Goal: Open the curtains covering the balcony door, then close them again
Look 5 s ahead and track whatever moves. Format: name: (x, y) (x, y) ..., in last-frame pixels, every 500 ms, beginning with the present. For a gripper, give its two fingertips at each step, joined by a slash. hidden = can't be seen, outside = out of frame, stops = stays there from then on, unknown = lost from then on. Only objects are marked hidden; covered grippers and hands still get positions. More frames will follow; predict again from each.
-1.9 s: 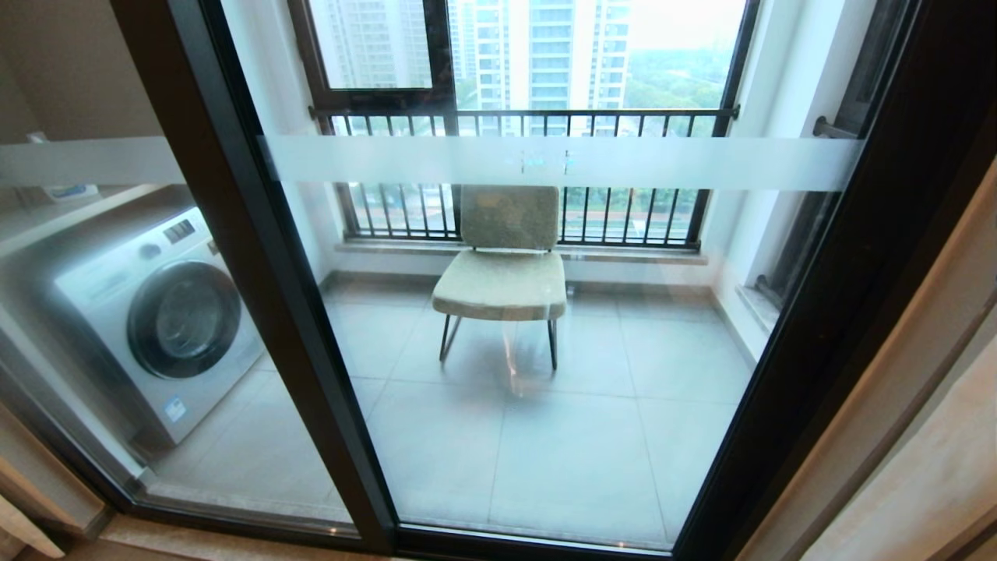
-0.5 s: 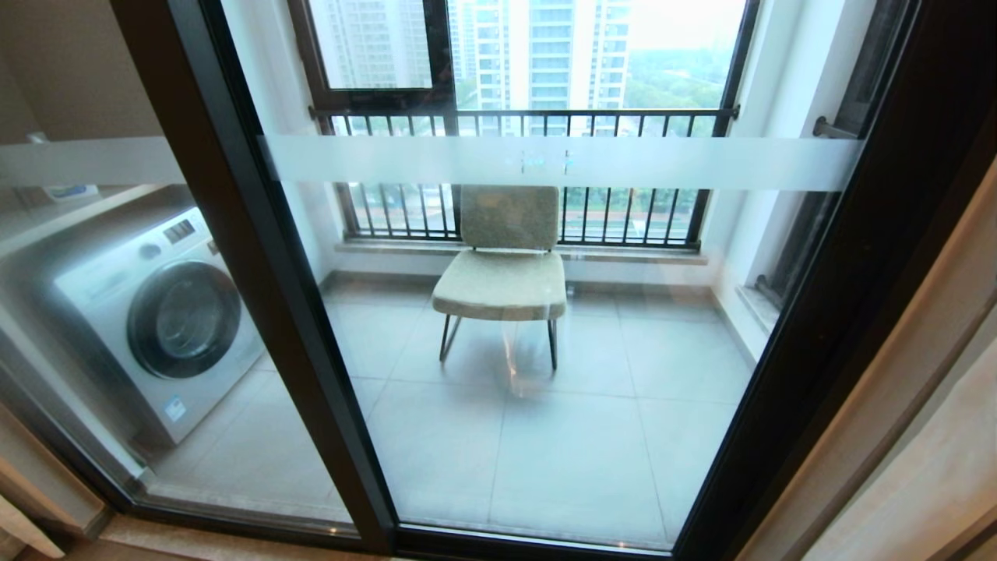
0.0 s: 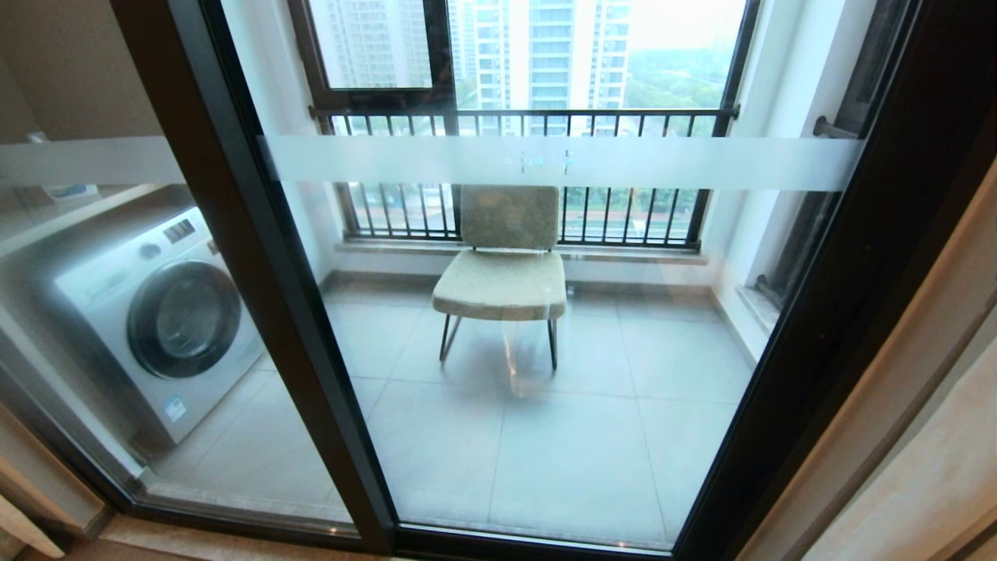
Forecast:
white sheer curtain: (916, 457) (916, 457) (916, 457) (916, 457) (916, 457) (916, 457) (916, 454) (916, 449) (913, 440) (903, 417) (893, 394)

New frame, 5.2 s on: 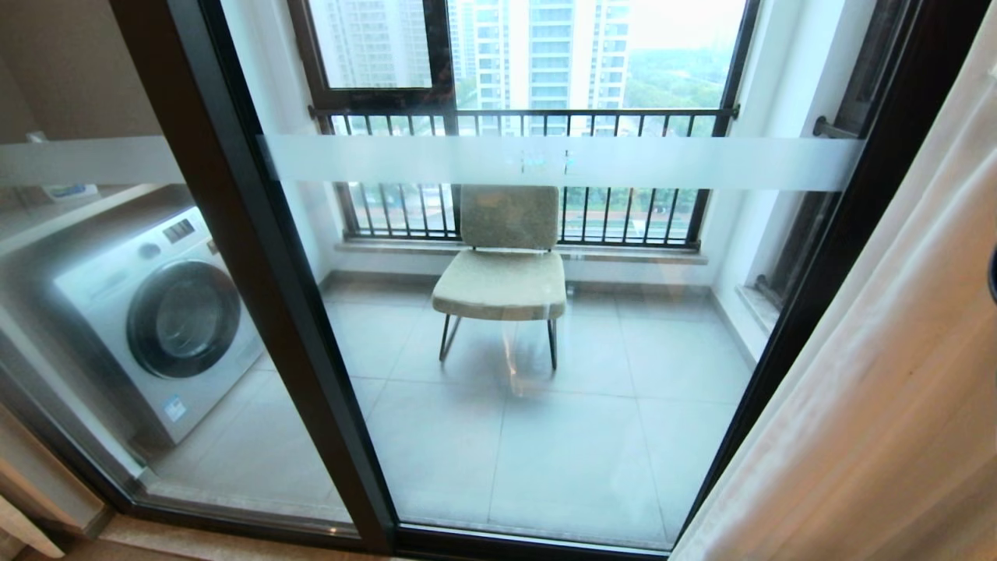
white sheer curtain: (890, 385) (893, 378) (900, 383) (900, 382) (900, 376) (900, 369) (884, 346) (864, 328) (860, 324) (856, 320) (852, 318)
right gripper: outside outside outside outside outside outside (925, 59)/(938, 69) (902, 59)/(914, 67) (881, 58)/(893, 66) (861, 57)/(873, 65) (848, 56)/(861, 64)

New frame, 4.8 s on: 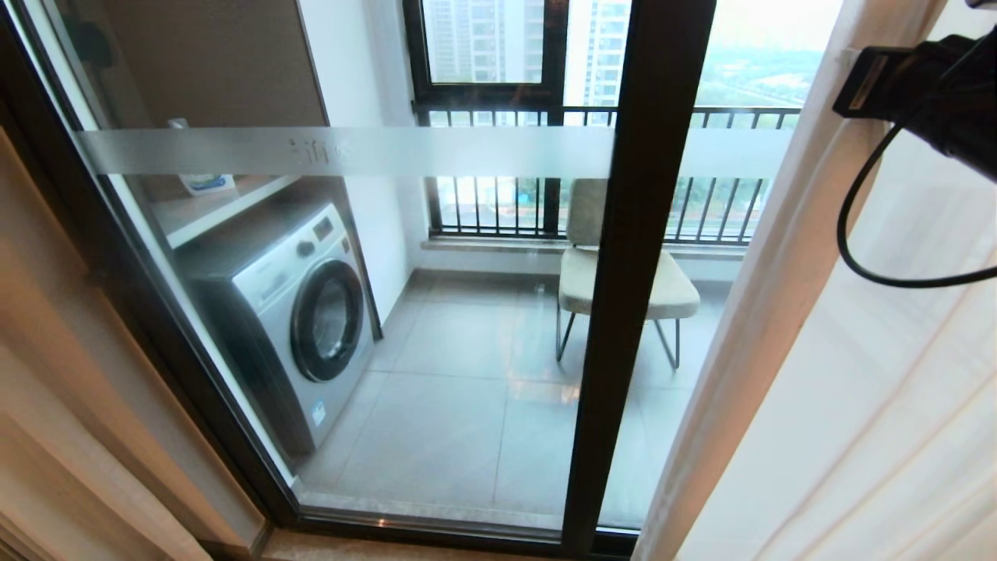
white sheer curtain: (854, 318) (851, 318) (851, 316) (849, 316) (846, 314) (833, 315) (820, 306) (810, 302) (807, 313) (830, 318) (866, 333)
right gripper: (849, 56)/(862, 64) (847, 56)/(860, 64) (844, 51)/(857, 59) (844, 51)/(857, 59) (834, 50)/(847, 58) (812, 52)/(824, 60) (759, 52)/(772, 60) (709, 55)/(721, 63) (748, 56)/(760, 64) (812, 49)/(824, 57) (861, 39)/(873, 46)

